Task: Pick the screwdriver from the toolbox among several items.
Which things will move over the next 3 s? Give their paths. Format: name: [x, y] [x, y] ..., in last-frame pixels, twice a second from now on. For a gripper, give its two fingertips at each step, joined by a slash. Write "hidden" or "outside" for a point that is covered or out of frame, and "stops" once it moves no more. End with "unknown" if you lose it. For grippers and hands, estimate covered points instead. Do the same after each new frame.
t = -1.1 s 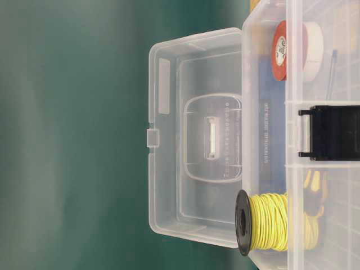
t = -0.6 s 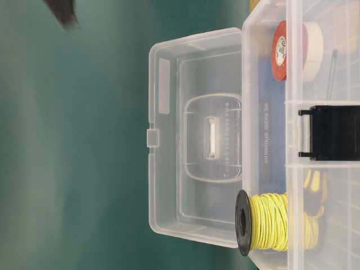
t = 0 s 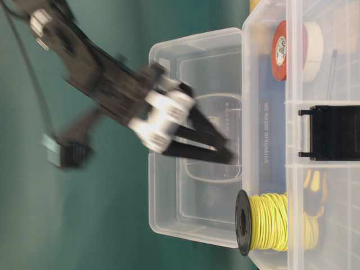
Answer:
yellow and black screwdriver: [320, 147] [319, 148] [280, 143] [249, 139] hidden hidden hidden
black robot gripper: [232, 159]/[228, 143] [320, 179]/[312, 168] [289, 170]/[283, 158] [263, 163]/[259, 150] outside outside outside

